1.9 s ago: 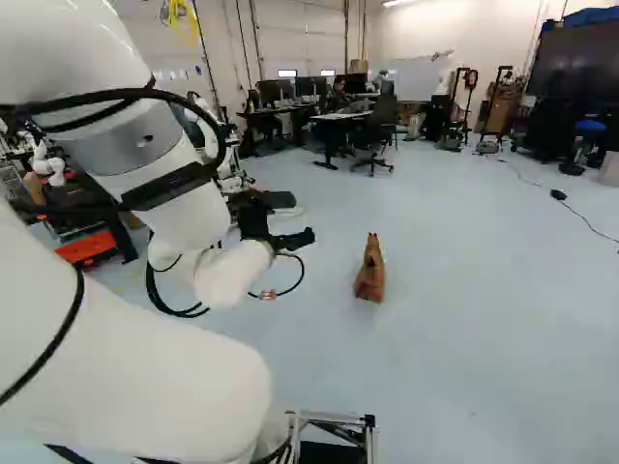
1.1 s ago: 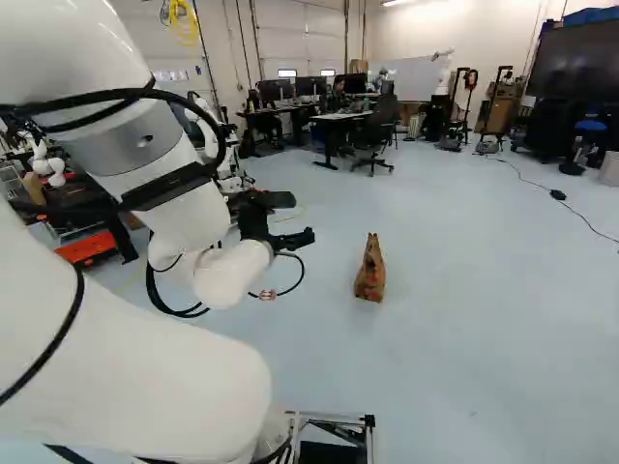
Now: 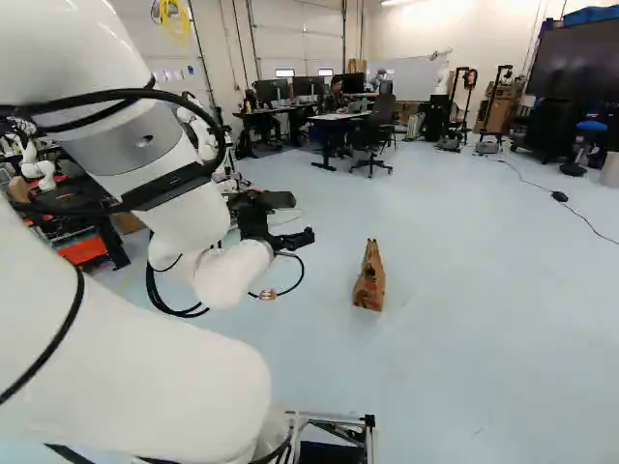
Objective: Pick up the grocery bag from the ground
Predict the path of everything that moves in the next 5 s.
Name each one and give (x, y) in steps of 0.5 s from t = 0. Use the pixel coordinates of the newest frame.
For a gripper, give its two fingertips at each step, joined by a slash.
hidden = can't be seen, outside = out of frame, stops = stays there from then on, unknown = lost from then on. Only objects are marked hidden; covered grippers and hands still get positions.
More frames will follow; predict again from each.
brown paper grocery bag: (369, 280) (354, 287) (317, 303) (314, 331) (312, 343) stops
black two-finger gripper: (245, 232)/(312, 235) (245, 232)/(312, 235) (245, 232)/(312, 235) (245, 232)/(312, 235) (250, 228)/(313, 231) (260, 234)/(318, 237) (269, 246)/(320, 249) (277, 266)/(320, 269) (283, 283)/(319, 286) (285, 287)/(318, 289) (285, 295)/(317, 296)

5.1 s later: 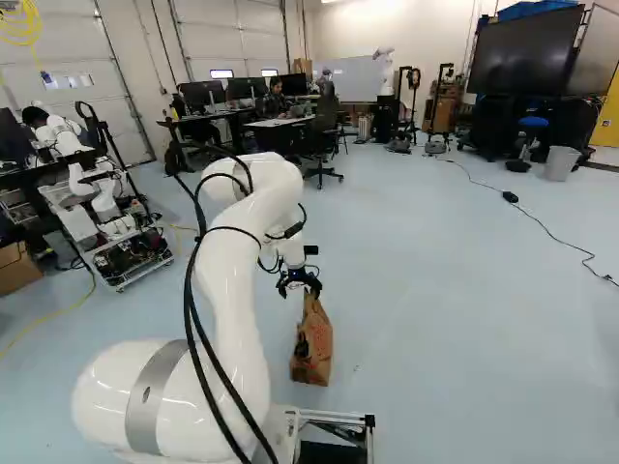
brown paper grocery bag: (312, 343) (312, 343) (312, 343) (312, 344) (309, 346) (304, 344) (300, 340) (296, 327) (292, 310) (286, 289) (279, 274)
black two-finger gripper: (284, 297)/(316, 298) (285, 308)/(316, 309) (287, 317)/(317, 317) (294, 320)/(309, 321) (299, 319)/(304, 319) (297, 315)/(302, 315) (294, 311)/(299, 311) (290, 302)/(295, 302) (285, 287)/(290, 287) (280, 269)/(285, 269) (272, 250)/(277, 251)

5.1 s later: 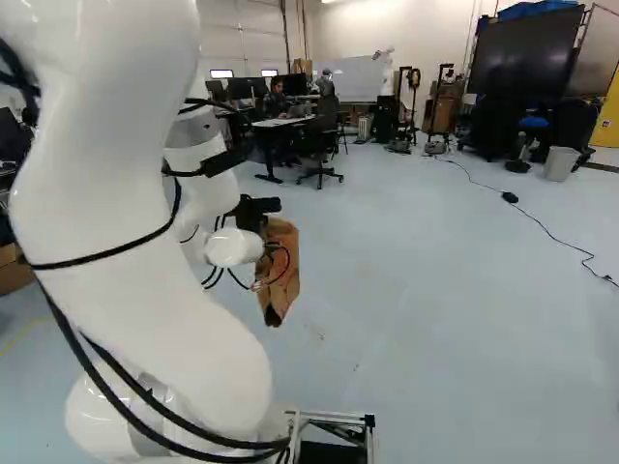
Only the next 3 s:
brown paper grocery bag: (278, 271) (275, 268) (279, 265) (286, 260) (291, 256) stops
black two-finger gripper: (270, 246)/(276, 247) (268, 243)/(274, 244) (273, 241)/(279, 242) (280, 236)/(286, 237) (284, 233)/(290, 234) stops

